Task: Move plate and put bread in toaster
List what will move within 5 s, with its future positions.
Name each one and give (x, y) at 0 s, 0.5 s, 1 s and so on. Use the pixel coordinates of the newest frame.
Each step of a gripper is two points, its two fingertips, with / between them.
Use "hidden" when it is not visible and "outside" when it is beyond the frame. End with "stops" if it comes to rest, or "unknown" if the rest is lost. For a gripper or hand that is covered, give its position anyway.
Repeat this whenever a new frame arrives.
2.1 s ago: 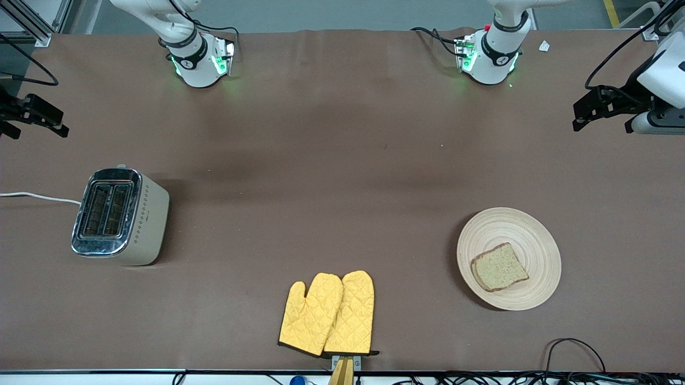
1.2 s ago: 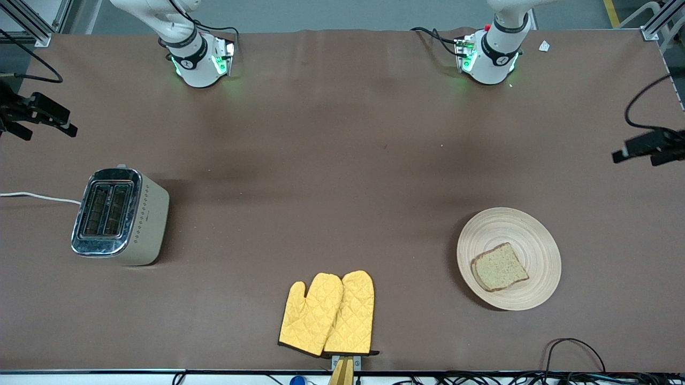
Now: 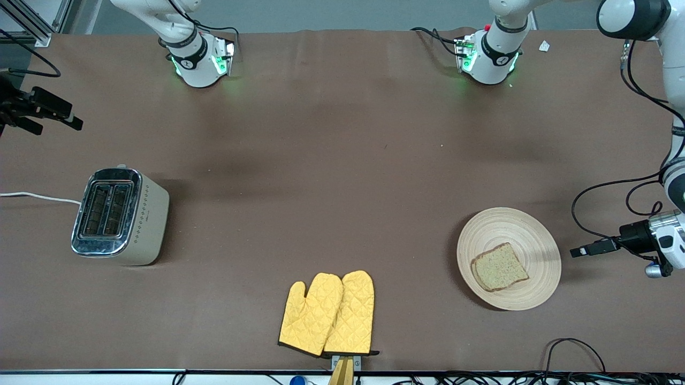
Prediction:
round wooden plate: (508, 259) (508, 259) (508, 259) (508, 259) (504, 261) (465, 256) (392, 240) (321, 221) (287, 202) (276, 197) (274, 197)
slice of bread: (499, 267) (499, 267) (499, 267) (499, 268) (495, 273) (453, 266) (377, 249) (306, 230) (274, 211) (264, 206) (262, 204)
robot's left gripper: (572, 254)/(581, 251) (562, 257)/(570, 256) (555, 264)/(559, 263) (551, 263)/(553, 263) (551, 265)/(552, 265) (510, 264)/(510, 265) (437, 255)/(438, 256) (360, 236)/(361, 237) (322, 216)/(324, 216) (311, 209)/(313, 210) (313, 228)/(325, 232)
robot's right gripper: (44, 131)/(81, 127) (32, 139)/(70, 135) (36, 128)/(70, 123) (51, 138)/(82, 127) (163, 185)/(194, 177) (176, 202)/(204, 201) (186, 203)/(212, 203) (203, 210)/(233, 212) (222, 206)/(252, 207) (230, 206)/(258, 205) (230, 208)/(253, 205)

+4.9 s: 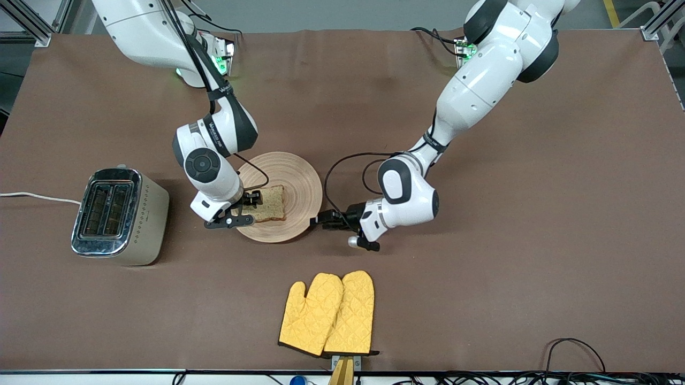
slice of bread: (262, 204) (262, 204) (261, 204) (258, 206) (240, 213) (201, 206) (139, 202) (112, 201) (109, 202) (105, 199) (102, 200)
robot's left gripper: (310, 222)/(321, 225) (356, 262)/(374, 265) (412, 269)/(430, 269) (478, 245)/(504, 245) (542, 217)/(582, 218) (586, 191)/(632, 192) (589, 142)/(634, 142) (582, 133)/(626, 133) (585, 129)/(629, 129) stops
robot's right gripper: (229, 208)/(254, 205) (229, 210)/(248, 208) (232, 210)/(246, 208) (239, 208)/(240, 208) (223, 205)/(225, 205) (183, 191)/(185, 191) (107, 178)/(108, 178) (80, 186)/(82, 186) (81, 193)/(83, 193) (67, 188)/(68, 188) (75, 196)/(76, 196)

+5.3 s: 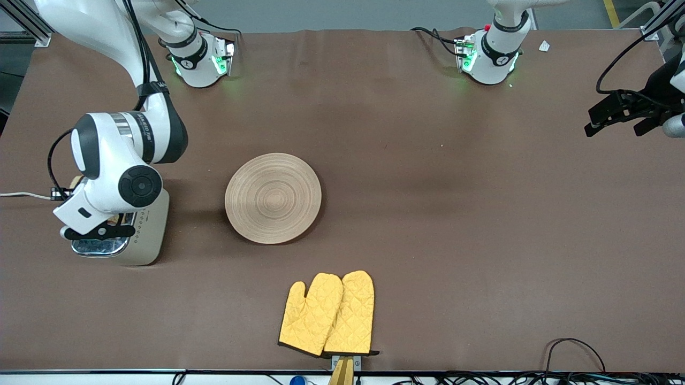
robot's left gripper: (589, 133)/(633, 132) (588, 144)/(633, 144) (590, 144)/(634, 144) (596, 145)/(641, 144) (596, 147)/(641, 146) (595, 148)/(640, 147) (596, 149)/(640, 148) (593, 149)/(637, 148) (592, 149)/(636, 148) (591, 148)/(636, 148) (573, 139)/(618, 143)
robot's right gripper: (74, 197)/(76, 197) (72, 196)/(74, 196) (71, 196)/(73, 196) (67, 196)/(69, 196) (67, 196)/(68, 196) (73, 200)/(74, 200) (89, 207)/(90, 207) (91, 209)/(122, 210) (31, 172)/(79, 181) (3, 141)/(48, 148) (40, 153)/(79, 157)

